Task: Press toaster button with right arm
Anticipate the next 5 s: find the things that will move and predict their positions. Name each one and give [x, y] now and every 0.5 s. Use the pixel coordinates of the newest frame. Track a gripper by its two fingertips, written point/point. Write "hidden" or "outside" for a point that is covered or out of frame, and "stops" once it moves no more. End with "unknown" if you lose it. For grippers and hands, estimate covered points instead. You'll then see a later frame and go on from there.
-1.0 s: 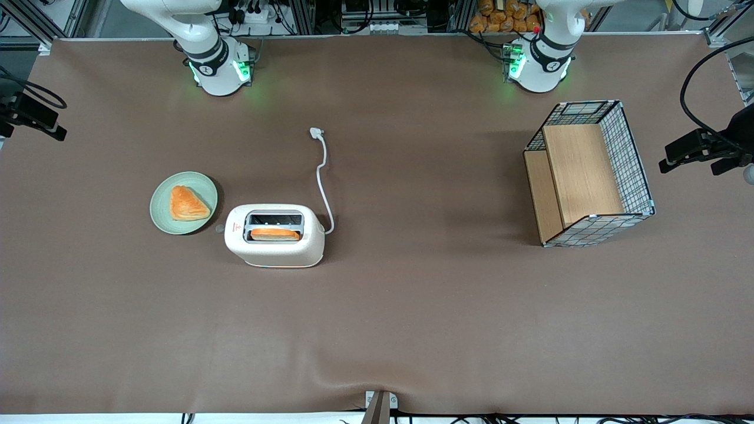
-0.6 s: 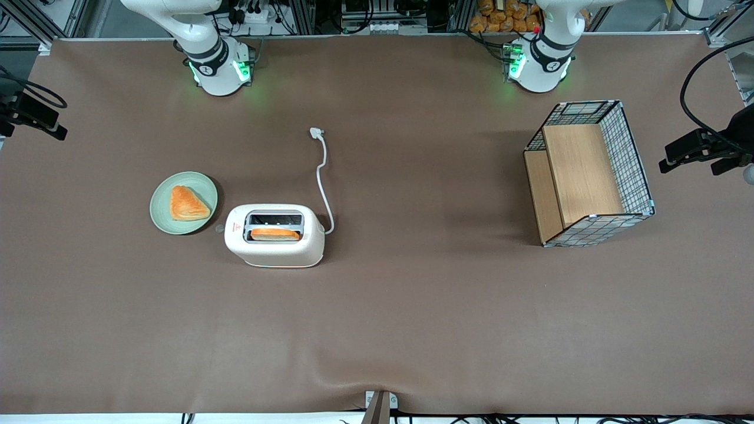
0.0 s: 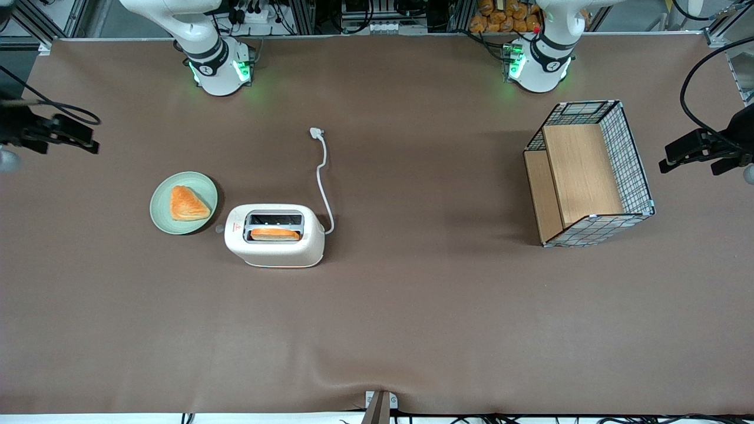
gripper: [49, 149]/[96, 149] [79, 162]/[122, 160] [121, 174]/[156, 172] [177, 201]/[184, 201] [209, 223]/[209, 223] [215, 226]/[215, 226] [218, 227]/[218, 227] [224, 228]/[224, 228] [226, 231]/[226, 231] stops

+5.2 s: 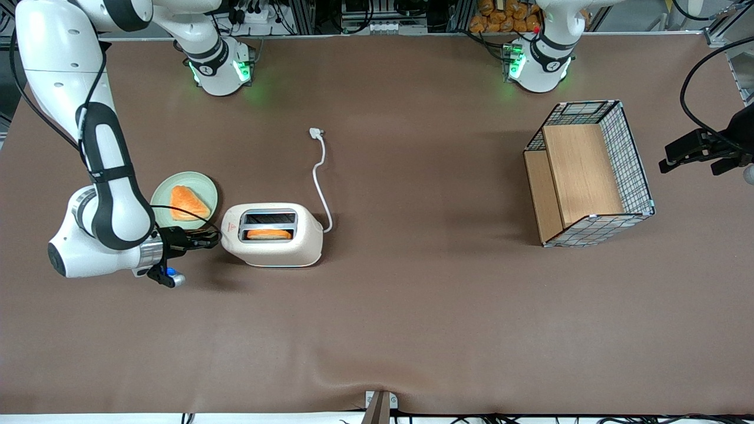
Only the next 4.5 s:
gripper: [227, 233]/[227, 233] [228, 234]/[228, 234] [211, 235]/[216, 236] [148, 233]/[177, 233] [85, 211]/[125, 207] [51, 185]/[93, 181] [49, 160]/[91, 161] [48, 142]/[90, 144] [29, 138]/[76, 141] [30, 138]/[77, 141]

